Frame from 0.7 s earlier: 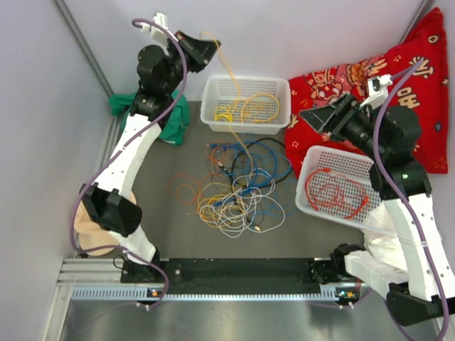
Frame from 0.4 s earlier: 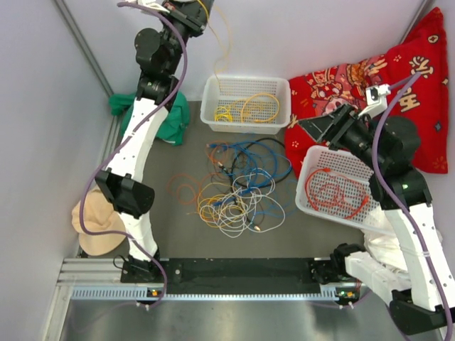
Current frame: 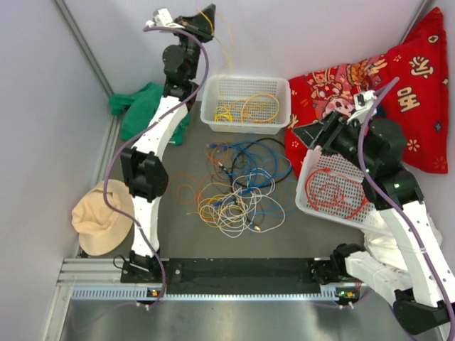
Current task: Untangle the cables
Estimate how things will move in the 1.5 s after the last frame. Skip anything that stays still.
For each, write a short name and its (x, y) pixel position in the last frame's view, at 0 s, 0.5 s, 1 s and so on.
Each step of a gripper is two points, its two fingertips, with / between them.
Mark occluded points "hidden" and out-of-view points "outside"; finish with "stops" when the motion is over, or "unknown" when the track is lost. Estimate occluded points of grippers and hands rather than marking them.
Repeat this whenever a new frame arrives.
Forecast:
yellow cable: (226, 48) (237, 76) (239, 107) (239, 108)
robot's left gripper: (211, 5)/(211, 5) (227, 43)/(228, 43) (225, 87)/(242, 79) (204, 111)/(228, 103)
robot's right gripper: (294, 129)/(307, 132) (288, 141)/(301, 145) (287, 141)/(301, 145) (292, 149)/(306, 152)

